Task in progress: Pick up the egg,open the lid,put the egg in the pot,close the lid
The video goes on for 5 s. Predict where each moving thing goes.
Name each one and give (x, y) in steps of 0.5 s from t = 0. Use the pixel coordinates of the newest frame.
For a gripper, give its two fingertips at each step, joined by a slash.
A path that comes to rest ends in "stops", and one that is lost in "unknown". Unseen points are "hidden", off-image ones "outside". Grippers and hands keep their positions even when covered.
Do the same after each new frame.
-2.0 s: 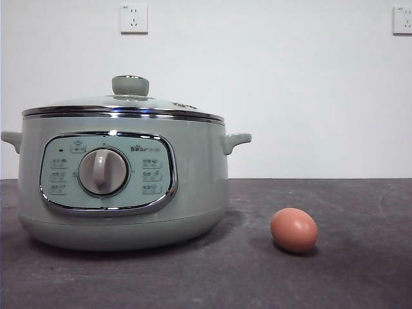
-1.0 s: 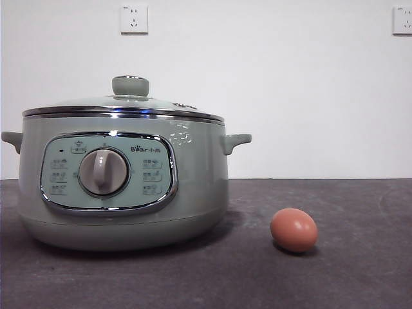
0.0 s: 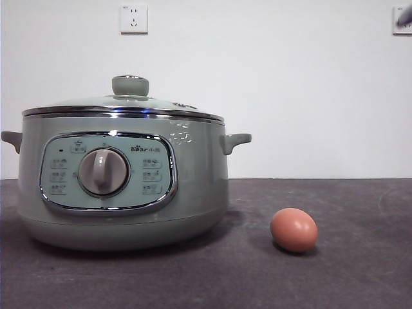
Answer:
brown egg: (294, 230) (294, 230) (294, 230) (305, 215) (362, 62) (390, 48) (393, 38) (317, 32) (223, 32) hidden hidden
left gripper: outside outside outside outside (85, 13)/(126, 0) (104, 71)/(148, 63) (113, 93)/(153, 89) (113, 88)/(146, 86) outside outside outside
right gripper: (398, 24)/(411, 42) (262, 138)/(327, 148) (258, 228)/(313, 225) (278, 226)/(321, 218) (331, 70)/(385, 71) (361, 58)/(404, 60) (362, 47)/(407, 52) (287, 34)/(332, 48) (180, 62)/(213, 84) (135, 146)/(170, 156) (114, 178)/(157, 185)

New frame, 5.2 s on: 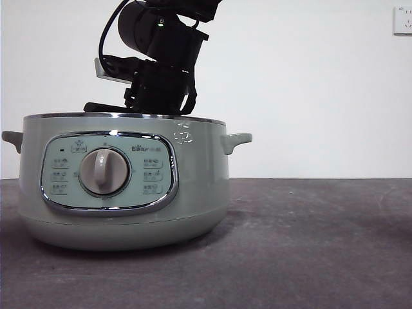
glass pot lid with knob: hidden hidden (102, 61) (117, 85) (125, 99) (128, 101) (126, 102) stops
left gripper: outside outside (93, 37)/(128, 40) (109, 64)/(144, 67) (116, 88)/(150, 88) (118, 92)/(152, 91) (116, 93)/(150, 93) (114, 94)/(149, 94) (113, 82)/(151, 78) (96, 23)/(137, 19) outside
right gripper: (113, 178)/(159, 185) (210, 46)/(256, 46) outside outside outside outside outside outside outside outside outside

